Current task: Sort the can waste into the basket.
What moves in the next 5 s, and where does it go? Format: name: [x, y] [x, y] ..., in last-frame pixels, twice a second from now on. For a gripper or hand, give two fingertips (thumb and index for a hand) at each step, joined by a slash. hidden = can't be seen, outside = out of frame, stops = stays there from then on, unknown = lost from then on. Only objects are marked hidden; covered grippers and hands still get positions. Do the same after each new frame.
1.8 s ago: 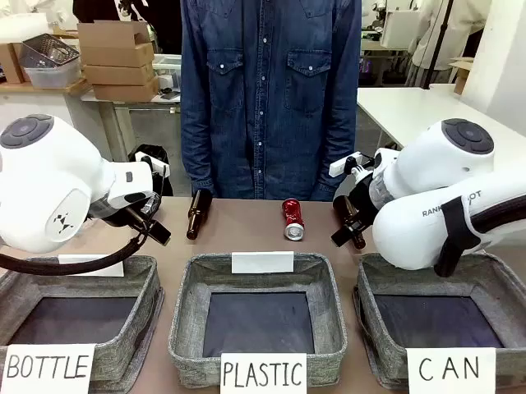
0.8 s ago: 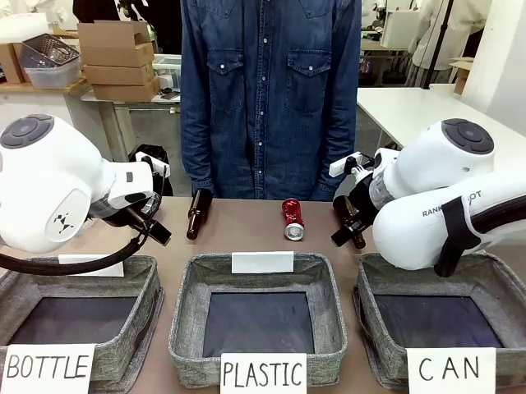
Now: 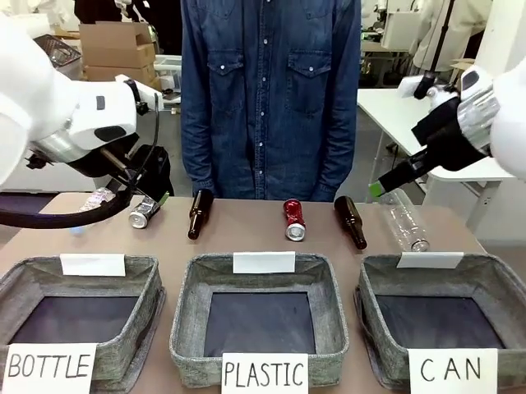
large clear plastic bottle: [404, 219] [404, 219] [404, 219] [404, 219] [404, 219] [404, 218] [404, 215] [268, 100] [255, 85] [255, 173] [255, 262]
hand on the right: outside outside outside outside [358, 167]/[360, 181] [364, 180]/[380, 189] [376, 202]/[413, 202] [287, 87]/[254, 127] [277, 77]/[242, 112] [262, 165]/[250, 196] [247, 253]/[259, 280]
robot's left gripper: [160, 199]/[127, 177] [171, 215]/[147, 207] [32, 112]/[42, 150] [21, 145]/[20, 182] outside/[4, 162] [46, 124]/[36, 160] [88, 148]/[58, 166] [117, 165]/[86, 177] [142, 186]/[112, 192] [159, 202]/[131, 205] [150, 214]/[142, 214]
robot's right gripper: [399, 175]/[371, 188] [393, 197]/[373, 199] [465, 200]/[487, 163] [476, 174]/[502, 129] [481, 179]/[508, 133] stops

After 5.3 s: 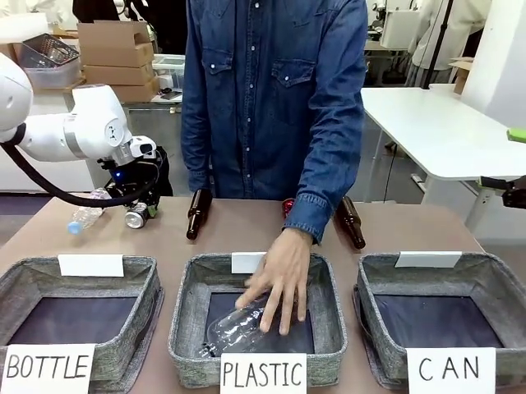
black can: [141, 210] [127, 195] [113, 180] [91, 211] [92, 206] [286, 176] [348, 207] [399, 236] [409, 256] [435, 289] [471, 333]
hand on the right: [238, 305]/[264, 331] [281, 258]/[298, 277] [324, 211]/[333, 224] [310, 202]/[314, 213] outside outside outside outside outside outside outside
robot's left gripper: [152, 215]/[138, 215] [148, 214]/[137, 214] [126, 188]/[115, 187] [102, 223]/[99, 210] [103, 220]/[100, 211] [277, 192]/[276, 178] [365, 213]/[371, 202] [397, 247]/[405, 239] [409, 269]/[424, 255] [405, 273]/[424, 257] [369, 269]/[395, 257]
robot's right gripper: [481, 181]/[508, 136] [481, 181]/[508, 136] [481, 181]/[508, 135] [482, 181]/[509, 135] [481, 181]/[508, 136] outside outside stops

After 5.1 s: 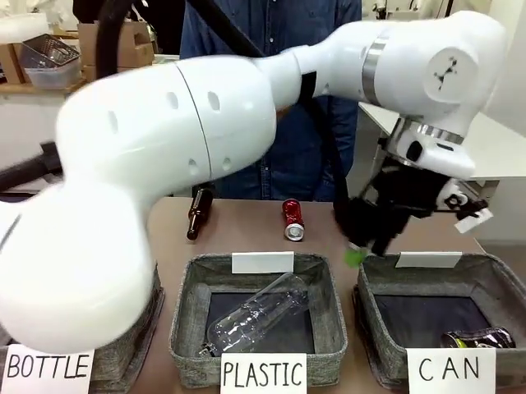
robot's left gripper: [351, 264]/[378, 257] [346, 262]/[373, 256] [346, 262]/[373, 256] [332, 260]/[359, 257] [383, 311]/[381, 289] [383, 311]/[381, 289] [387, 317]/[379, 291] [386, 316]/[382, 293] [316, 351]/[288, 308] outside/[79, 345] outside/[104, 359]

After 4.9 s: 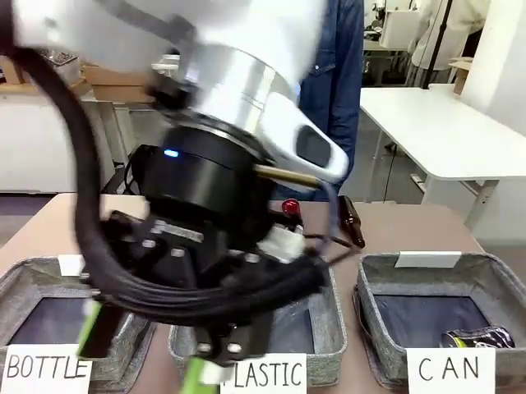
small plastic bottle with blue cap: [271, 94] [271, 98] [262, 125] [236, 216] [207, 322] stops
hand on the left: outside outside [261, 115]/[276, 151] [249, 189]/[248, 220] [234, 282]/[214, 307] [251, 191]/[251, 204] [224, 199]/[217, 213] outside outside outside outside
hand on the right: outside outside outside outside outside outside outside outside outside [314, 191]/[318, 204] [333, 191]/[341, 204]
robot's left gripper: outside/[83, 360] [193, 376]/[120, 324] [70, 259]/[27, 233] outside outside outside outside stops
robot's right gripper: outside outside outside outside outside outside outside outside [457, 188]/[441, 187] [466, 179]/[450, 177] [431, 158]/[415, 157]

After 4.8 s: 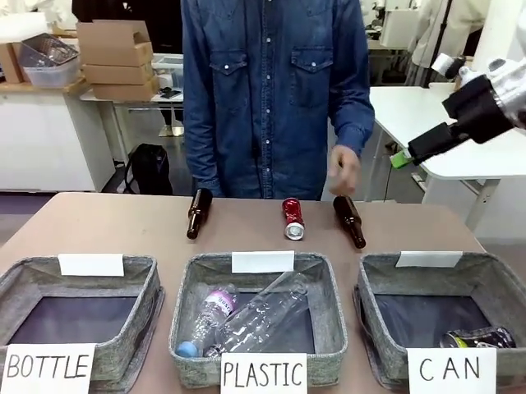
brown glass bottle: [348, 221] [348, 221] [302, 135] [276, 57] [254, 49] [231, 56] [157, 158] [71, 284] [53, 310] stops
hand on the left: outside outside outside [228, 198]/[221, 212] [238, 142]/[222, 151] [250, 72]/[223, 74] [183, 153]/[145, 162] [97, 271]/[49, 290] outside outside outside
hand on the right: [332, 175]/[334, 191] [335, 216]/[351, 223] [295, 123]/[292, 146] [284, 50]/[258, 59] [287, 62]/[262, 74] [290, 90]/[273, 114] [299, 137]/[292, 155] [310, 189]/[314, 196] [307, 200]/[313, 207] [301, 202]/[308, 210] outside
robot's right gripper: [415, 163]/[397, 163] [524, 186]/[513, 180] [465, 175]/[449, 171] [455, 160]/[441, 154] [505, 182]/[489, 172] [427, 149]/[411, 145] [484, 183]/[469, 174] [467, 184]/[452, 176] [442, 160]/[426, 151] [325, 171]/[298, 167] [319, 199]/[291, 201]

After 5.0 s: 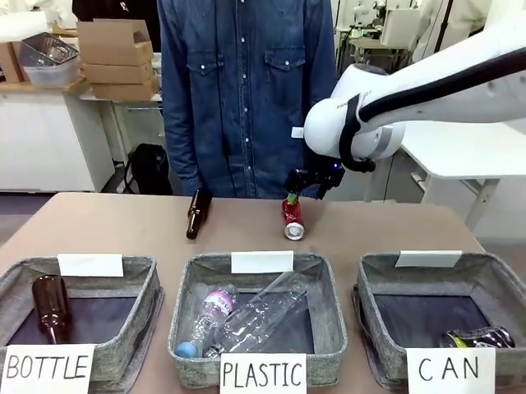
red can: [293, 219] [293, 219] [302, 216] [299, 216] [297, 216] [326, 212] [403, 218] [434, 221] [465, 223] [468, 234] [425, 308]
brown glass bottle: [199, 213] [199, 213] [199, 213] [215, 161] [231, 109] [262, 53] [257, 58] [186, 172] [115, 286] [105, 310] [104, 312]
hand on the left: outside outside [222, 174]/[215, 178] [226, 135]/[232, 148] [231, 97]/[248, 117] [246, 49]/[273, 55] [239, 54]/[267, 61] [187, 161]/[185, 181] [135, 268]/[102, 300] [129, 294]/[92, 324] [168, 227]/[147, 240]
robot's right gripper: [319, 199]/[291, 201] [303, 210]/[275, 210] [304, 224]/[280, 223] [296, 223]/[282, 222] [293, 225]/[289, 225] [320, 227]/[320, 227] [387, 234]/[387, 234] [452, 222]/[452, 222] [449, 250]/[449, 250] [460, 241]/[452, 252] [461, 241]/[451, 254]

